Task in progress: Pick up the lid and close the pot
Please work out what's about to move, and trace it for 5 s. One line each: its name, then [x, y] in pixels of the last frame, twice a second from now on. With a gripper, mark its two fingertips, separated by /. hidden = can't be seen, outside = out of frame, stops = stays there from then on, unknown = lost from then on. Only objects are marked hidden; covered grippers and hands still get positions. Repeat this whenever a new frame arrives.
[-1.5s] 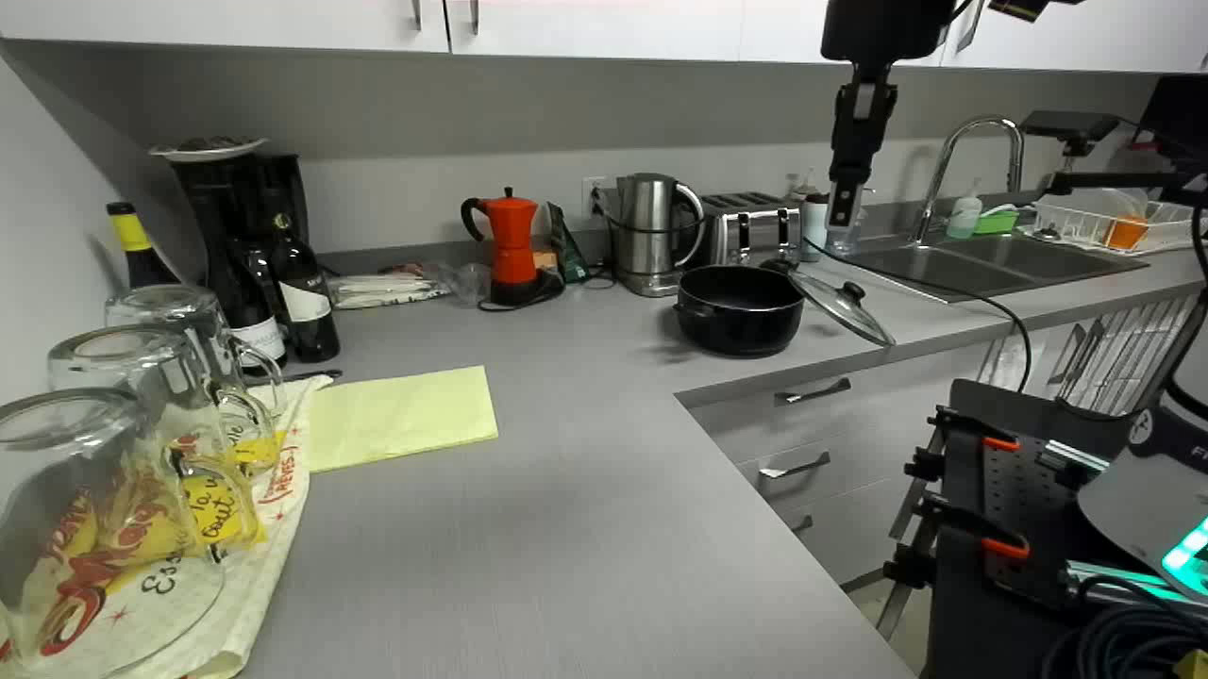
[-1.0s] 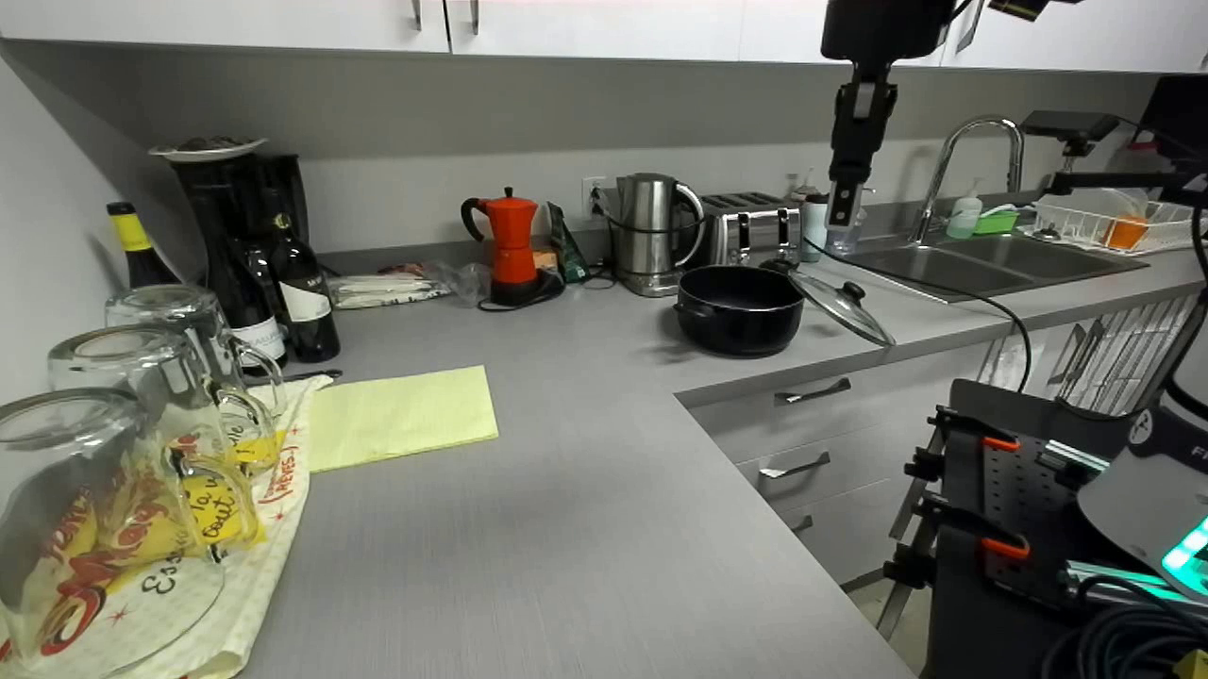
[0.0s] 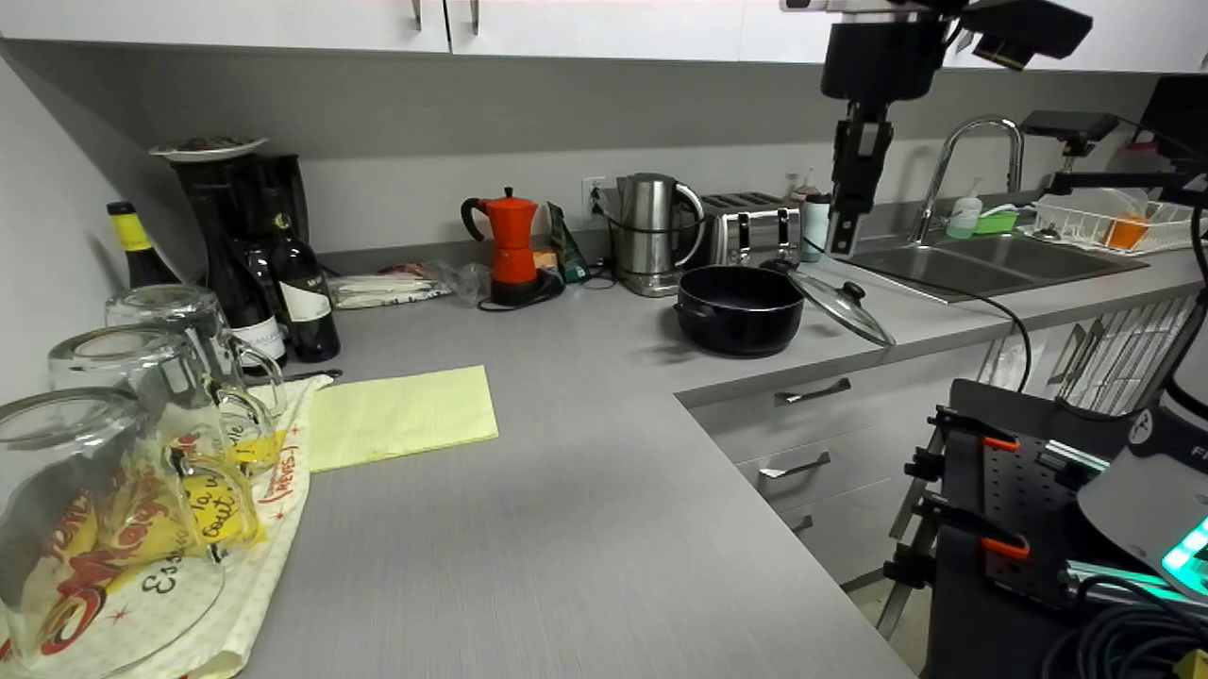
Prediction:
gripper: [836, 219]/[834, 254] [832, 252]/[842, 277] [831, 228]/[833, 235] [846, 249]/[837, 244] [851, 258]/[832, 238] [872, 265]/[843, 241] [890, 273]/[853, 252] [901, 284]/[859, 265] [904, 289]/[861, 270] [891, 291]/[849, 273] [866, 300]/[826, 283]

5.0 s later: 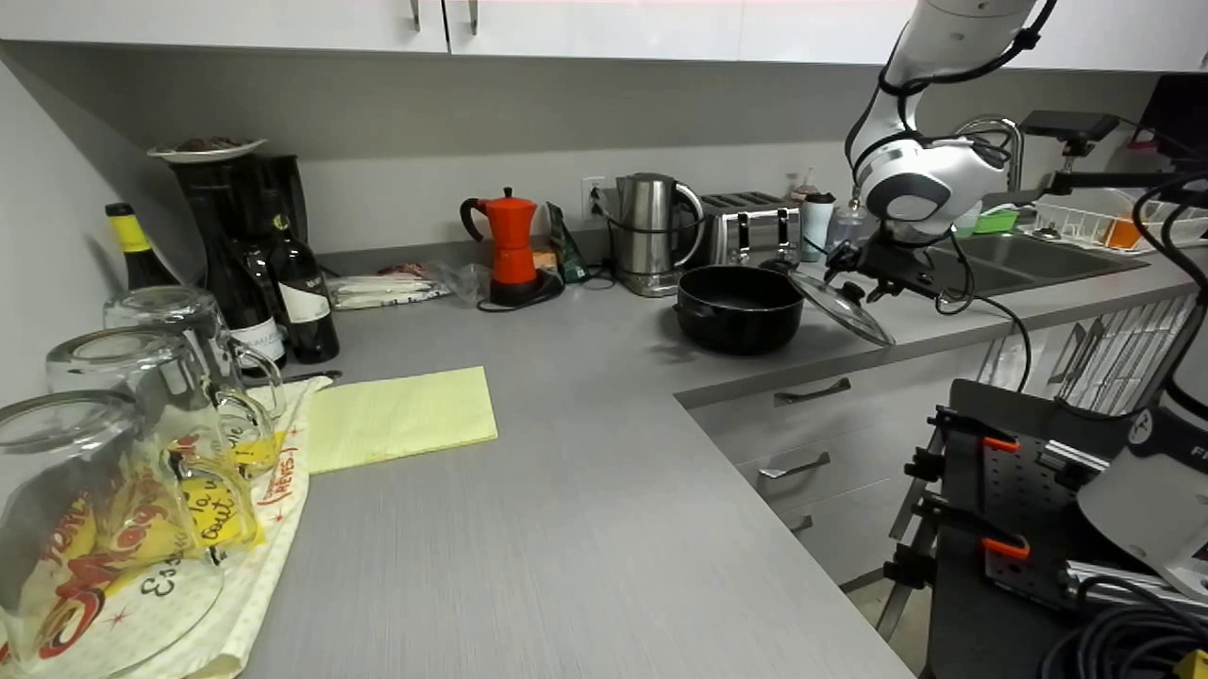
glass lid with black knob: [842, 307] [836, 308] [831, 309] [824, 310] [815, 311] [810, 312] [809, 306] [808, 289] [806, 272] [791, 263] [772, 258]
black pot: [738, 309] [732, 309] [727, 309] [720, 310] [709, 311] stops
gripper: [866, 300]/[826, 283] [858, 295]/[819, 280] [844, 296]/[807, 281] [839, 304]/[804, 287] [831, 307]/[805, 294] [822, 302]/[804, 293] [827, 304]/[810, 296] [835, 292]/[817, 284] [823, 260]/[808, 254] [803, 231]/[789, 230] [777, 235]/[763, 237]

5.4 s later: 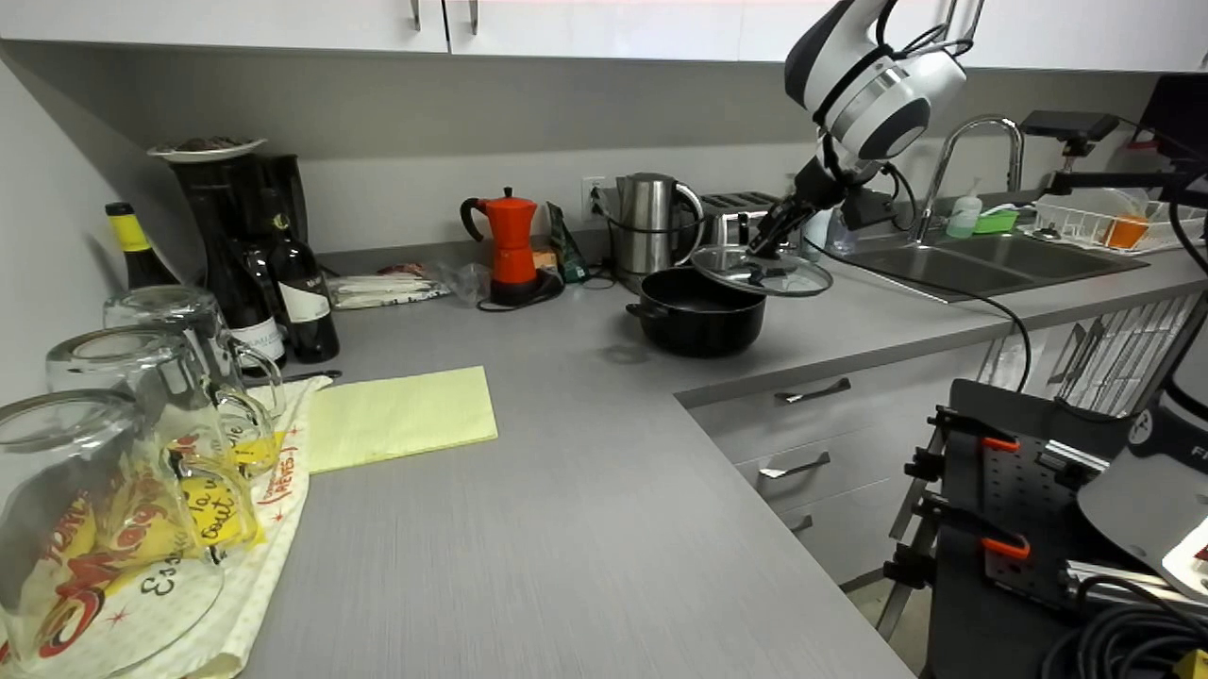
glass lid with black knob: [761, 270] [754, 256] [734, 253] [711, 260] [698, 266] [700, 272] [703, 275] [706, 280] stops
gripper: [765, 245]/[751, 249] [757, 233]/[744, 238] [735, 230]/[721, 235] [703, 228]/[690, 232] [700, 248]/[686, 253] [702, 249]/[688, 253] [706, 251]/[691, 255] [712, 257]/[698, 261] stops

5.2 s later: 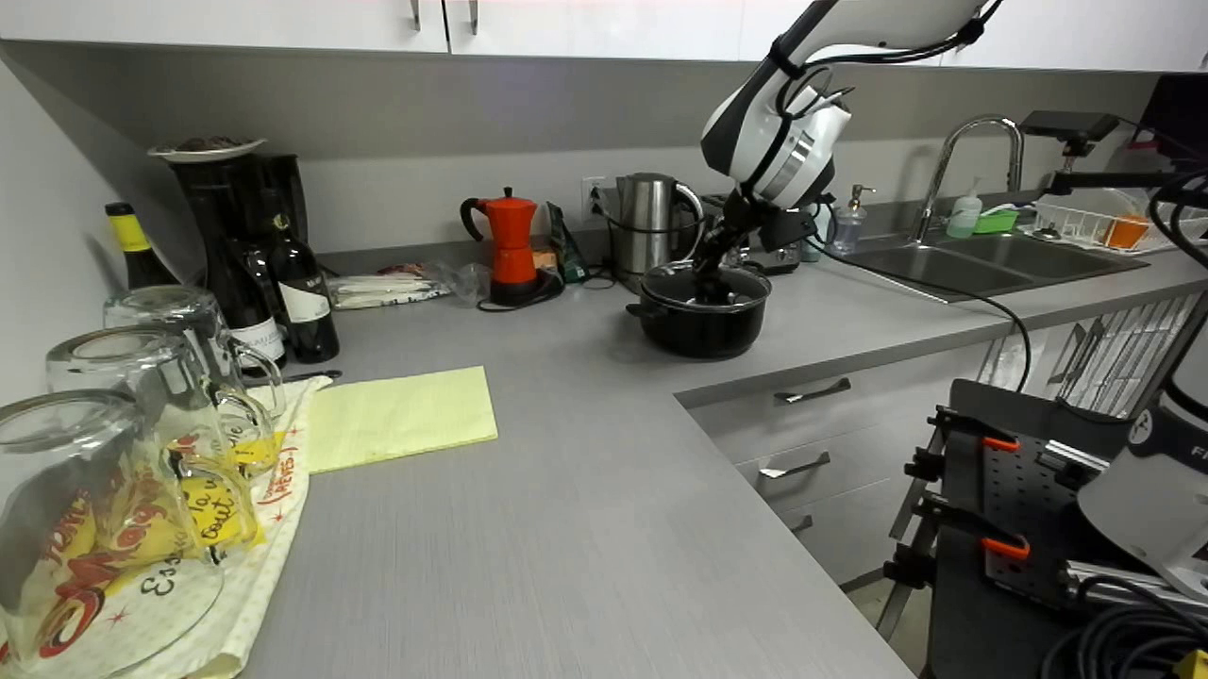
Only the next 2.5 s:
gripper: [709, 262]/[694, 268] [705, 263]/[691, 269] [704, 263]/[689, 270] [697, 266]/[683, 272] [694, 267]/[679, 273] [691, 243]/[666, 250]

